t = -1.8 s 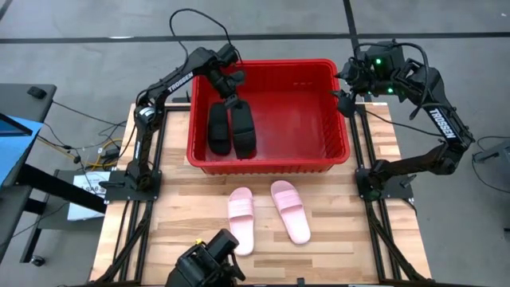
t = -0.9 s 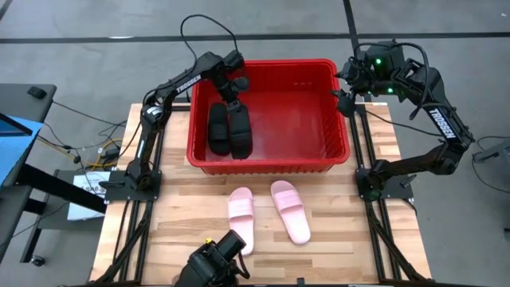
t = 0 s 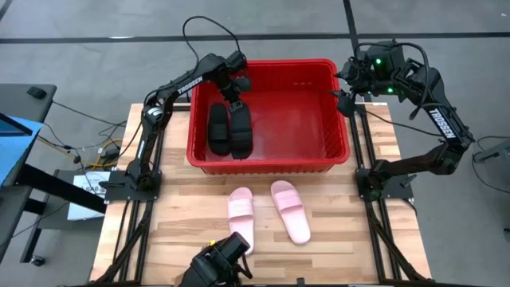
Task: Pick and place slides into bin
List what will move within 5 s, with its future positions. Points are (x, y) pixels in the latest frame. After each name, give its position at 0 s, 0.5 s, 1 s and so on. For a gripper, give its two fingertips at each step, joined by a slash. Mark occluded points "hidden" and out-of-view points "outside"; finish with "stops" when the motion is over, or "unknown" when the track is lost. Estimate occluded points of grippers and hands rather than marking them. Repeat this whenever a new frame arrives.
robot's left gripper: (239, 106)/(241, 110) (237, 104)/(240, 111) (234, 100)/(237, 108) (233, 98)/(236, 106) (242, 90)/(245, 98) (252, 72)/(256, 84) (224, 100)/(229, 111) (225, 149)/(225, 160) (224, 173)/(222, 183) (229, 196)/(228, 207) (237, 219)/(235, 232)
robot's right gripper: (328, 92)/(333, 77) (328, 92)/(333, 77) (327, 91)/(333, 77) (327, 90)/(333, 75) (328, 88)/(334, 73) (332, 87)/(339, 73) (338, 99)/(345, 86) (335, 114)/(341, 101) (333, 122)/(338, 109) (339, 131)/(344, 118) (347, 136)/(351, 122)

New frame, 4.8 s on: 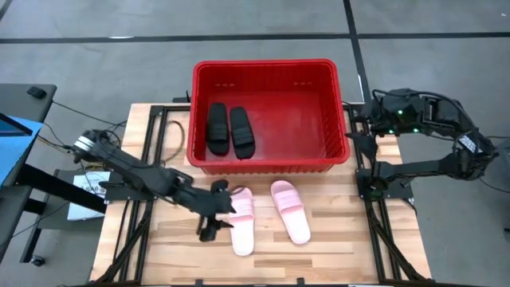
pink slide sandal: (241, 221) (241, 221) (241, 221) (241, 221) (241, 221) (241, 221) (241, 221) (241, 221) (241, 221) (242, 225) (251, 234)
robot's left gripper: (236, 213)/(234, 226) (243, 226)/(242, 240) (242, 224)/(243, 237) (239, 241)/(240, 254) (241, 245)/(242, 257) (240, 247)/(241, 259) (242, 242)/(243, 254) (242, 239)/(243, 250) (245, 247)/(245, 247) (249, 257)/(249, 257) (255, 268)/(255, 268)
robot's right gripper: (344, 135)/(349, 122) (353, 158)/(350, 143) (359, 169)/(353, 155) (362, 173)/(355, 158) stops

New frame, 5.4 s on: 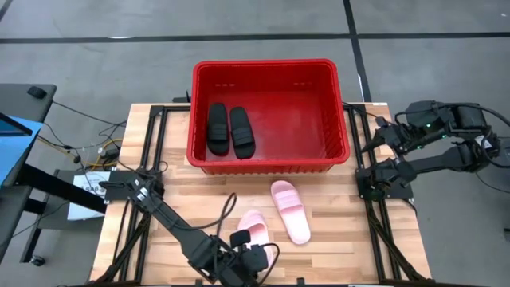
pink slide sandal: (257, 243) (267, 222) (277, 200) (286, 179) (277, 116) (267, 86) (270, 100) (273, 113) (272, 116) (270, 119) (269, 124)
robot's left gripper: (260, 269)/(260, 269) (272, 275)/(272, 275) (286, 276)/(286, 276) (280, 222)/(280, 222) (275, 148)/(275, 148) (264, 98)/(264, 98) (270, 116)/(270, 116) (275, 127)/(275, 127) (274, 131)/(274, 131) (270, 135)/(270, 136) (271, 139)/(270, 143)
robot's right gripper: (367, 169)/(360, 154) (371, 168)/(365, 152) (372, 168)/(366, 153) (372, 168)/(366, 153) (364, 153)/(362, 137) (360, 137)/(361, 121) stops

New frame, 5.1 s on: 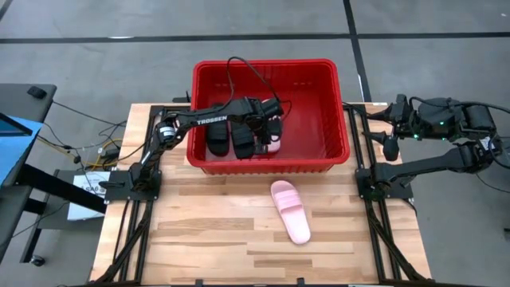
robot's left gripper: (271, 139)/(270, 143) (266, 125)/(265, 131) (256, 91)/(257, 98) (270, 107)/(271, 114) (253, 148)/(255, 155) (243, 171)/(246, 178) (243, 176)/(246, 183) (245, 181)/(246, 189) (243, 183)/(245, 190) (244, 189)/(245, 196) (244, 190)/(245, 197)
robot's right gripper: (361, 133)/(365, 119) (361, 133)/(365, 119) (361, 133)/(365, 119) (358, 142)/(360, 127) (352, 165)/(348, 151) (354, 198)/(345, 187) (340, 215)/(337, 200) (320, 240)/(317, 225) (304, 244)/(302, 229) stops

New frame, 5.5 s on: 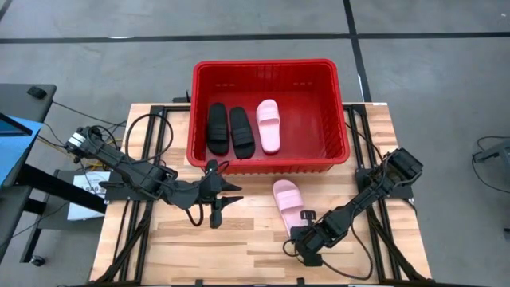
pink slide sandal: (292, 211) (292, 211) (292, 213) (289, 228) (288, 212) (289, 172) (291, 121) (296, 97) (302, 85) (300, 96) (297, 104)
robot's left gripper: (243, 190)/(243, 197) (242, 190)/(243, 197) (242, 191)/(243, 198) (242, 191)/(243, 198) (240, 191)/(241, 198) (239, 193)/(240, 200) (236, 185)/(238, 191) (234, 173)/(236, 179) (234, 149)/(237, 154) (231, 134)/(235, 139) (230, 130)/(234, 134)
robot's right gripper: (300, 240)/(300, 239) (300, 240)/(300, 240) (300, 241)/(300, 241) (307, 253)/(307, 253) (309, 246)/(309, 246) (312, 199)/(312, 199) (302, 151)/(302, 151) (304, 120)/(304, 120) (308, 103)/(308, 103) (302, 110)/(302, 110) (299, 117)/(299, 117)

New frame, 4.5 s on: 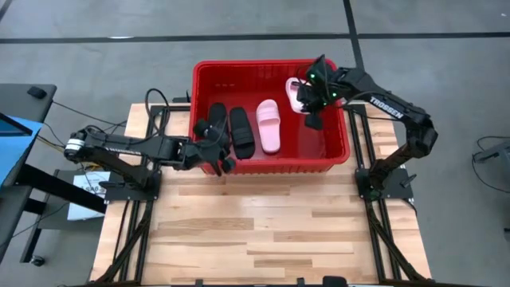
pink slide sandal: (300, 96) (297, 104) (295, 107) (295, 111) (295, 114) (293, 117) (292, 117) (292, 117) (292, 123) stops
robot's left gripper: (231, 134)/(235, 139) (230, 130)/(234, 134) (230, 130)/(234, 135) (230, 130)/(234, 135) (230, 130)/(234, 134) (230, 130)/(234, 135) (230, 130)/(234, 135) (231, 132)/(235, 137) (231, 133)/(235, 138) (230, 129)/(234, 134) (197, 96)/(201, 102)
robot's right gripper: (302, 110)/(302, 110) (299, 117)/(299, 117) (298, 122)/(298, 122) (298, 126)/(298, 126) (298, 130)/(298, 130) (296, 134)/(296, 134) (296, 135)/(296, 133) (296, 135)/(296, 132) (296, 137)/(296, 130) (295, 130)/(295, 121) (285, 95)/(287, 85)

